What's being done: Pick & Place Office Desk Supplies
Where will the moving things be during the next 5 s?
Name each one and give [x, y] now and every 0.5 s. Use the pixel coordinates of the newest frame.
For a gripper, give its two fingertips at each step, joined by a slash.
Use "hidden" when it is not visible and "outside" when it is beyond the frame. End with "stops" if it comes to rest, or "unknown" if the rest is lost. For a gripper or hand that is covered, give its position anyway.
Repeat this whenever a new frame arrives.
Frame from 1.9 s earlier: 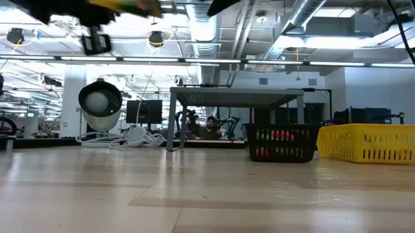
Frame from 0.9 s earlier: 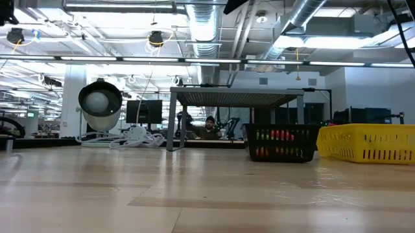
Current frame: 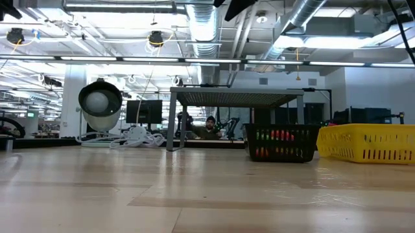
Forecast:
robot's left gripper: outside outside outside outside outside [49, 7]/outside outside [177, 8]/outside [182, 31]/[184, 23] [183, 27]/[185, 18] [182, 31]/[184, 22]
robot's right gripper: [217, 8]/[227, 21] [217, 9]/[228, 22] [220, 5]/[229, 19] [220, 5]/[230, 19] [223, 9]/[232, 19] [264, 45]/[269, 36] [302, 6]/[314, 20] [318, 43]/[328, 45] [317, 64]/[334, 62] [344, 74]/[354, 81] [383, 85]/[373, 93]

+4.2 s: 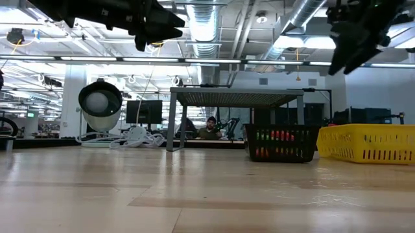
yellow plastic basket: [368, 143] [368, 143] [368, 143] [368, 143] [368, 143] [368, 143] [367, 143] [366, 142] [370, 137] [368, 119] [357, 90]
robot's left gripper: [182, 32]/[184, 23] [182, 29]/[184, 20] [183, 28]/[184, 19] [183, 25]/[185, 14] [184, 22]/[185, 11] [184, 21]/[185, 9] stops
robot's right gripper: [328, 73]/[343, 72] [350, 68]/[355, 81] [398, 106]/[381, 106] [396, 131]/[376, 120] [397, 144]/[377, 134] [393, 157]/[375, 150] [394, 171]/[376, 165] [384, 160]/[384, 160] [393, 158]/[393, 158] [387, 131]/[387, 131] [382, 98]/[382, 98]

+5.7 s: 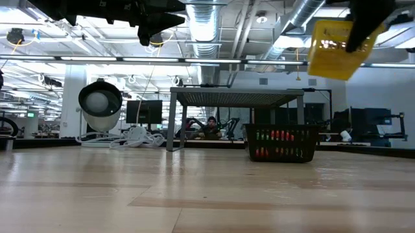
yellow plastic basket: [342, 49] [302, 52] [276, 64] [274, 70] [272, 76] [270, 80] stops
robot's left gripper: [184, 18]/[185, 7] [184, 18]/[185, 7] [185, 17]/[184, 5] [185, 17]/[184, 7] [184, 23]/[184, 13] stops
robot's right gripper: [349, 54]/[349, 54] [311, 58]/[311, 58] [284, 68]/[284, 68] [278, 84]/[278, 84] [277, 89]/[276, 90] [277, 90]/[276, 91] [279, 90]/[277, 93] [278, 87]/[276, 89] [271, 68]/[270, 72] [273, 56]/[271, 60] [273, 21]/[268, 33]

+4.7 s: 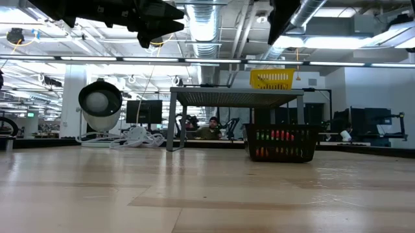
black plastic basket: [281, 142] [281, 142] [281, 142] [283, 142] [285, 141] [287, 140] [284, 143] [279, 143] [275, 143] [275, 139] [277, 130]
robot's left gripper: [184, 25]/[183, 15] [184, 28]/[184, 19] [182, 34]/[182, 25] stops
robot's right gripper: [272, 40]/[270, 46] [273, 12]/[268, 28] [287, 54]/[280, 67] [294, 94]/[288, 101] [307, 142]/[297, 142] [317, 164]/[305, 160] [305, 153]/[300, 153] [302, 153]/[299, 153] [305, 160]/[303, 160] [307, 160]/[307, 160] [304, 137]/[304, 137]

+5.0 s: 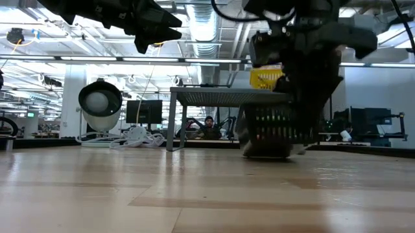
black plastic basket: [277, 129] [263, 82] [240, 40] [229, 48] [224, 59] [224, 66] [224, 70] [223, 77] [227, 76] [230, 78] [231, 78]
robot's left gripper: [181, 35]/[181, 24] [181, 34]/[181, 24] [181, 35]/[181, 25] [177, 15]/[177, 3] [175, 8]/outside [175, 9]/outside stops
robot's right gripper: [304, 135]/[304, 135] [292, 84]/[292, 84] [265, 34]/[265, 34] [242, 48]/[242, 48] [233, 60]/[233, 60] [230, 68]/[230, 68] [231, 71]/[231, 71] [230, 86]/[230, 86] [233, 81]/[233, 81] [239, 82]/[239, 82] [239, 81]/[239, 82]

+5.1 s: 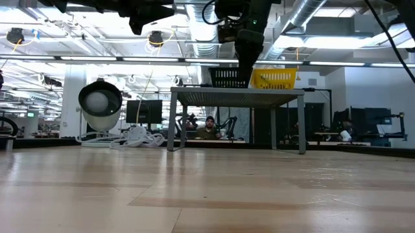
robot's left gripper: [174, 11]/[173, 1] [174, 11]/[173, 1] outside outside outside outside outside outside outside outside outside
robot's right gripper: [240, 81]/[240, 82] [241, 78]/[241, 79] [228, 45]/[228, 48] outside outside outside [385, 2]/[355, 27] outside/[350, 25] outside/[351, 13] outside/[364, 3] outside/[388, 2]

